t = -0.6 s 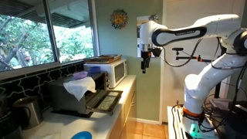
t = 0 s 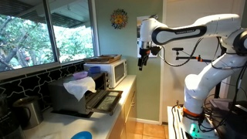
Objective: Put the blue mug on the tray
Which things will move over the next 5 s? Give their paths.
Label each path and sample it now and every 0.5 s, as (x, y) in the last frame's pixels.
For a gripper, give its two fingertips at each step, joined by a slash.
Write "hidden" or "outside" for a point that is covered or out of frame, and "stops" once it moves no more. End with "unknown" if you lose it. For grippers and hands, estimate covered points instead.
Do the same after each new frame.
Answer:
gripper: (145, 66)/(141, 70) (138, 52)/(133, 54) (130, 50)/(124, 50) (125, 48)/(122, 49) (118, 48)/(117, 48) (117, 48)/(116, 48) (108, 57)/(106, 59) (100, 63)/(98, 66) (98, 64)/(96, 66) (95, 68)/(94, 69) (94, 70)/(93, 70)

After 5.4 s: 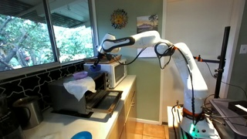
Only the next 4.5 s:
blue mug: (95, 68) (97, 58) (102, 49) (107, 46) (107, 50) (107, 53) (107, 56) (106, 57) stops
gripper: (94, 68)/(94, 68) (94, 59)/(94, 59) (102, 46)/(102, 46) (105, 44)/(105, 44) (107, 49)/(106, 49) (105, 51)/(105, 51) (103, 55)/(103, 55) (104, 57)/(104, 57) (105, 58)/(104, 58) (105, 55)/(103, 56)

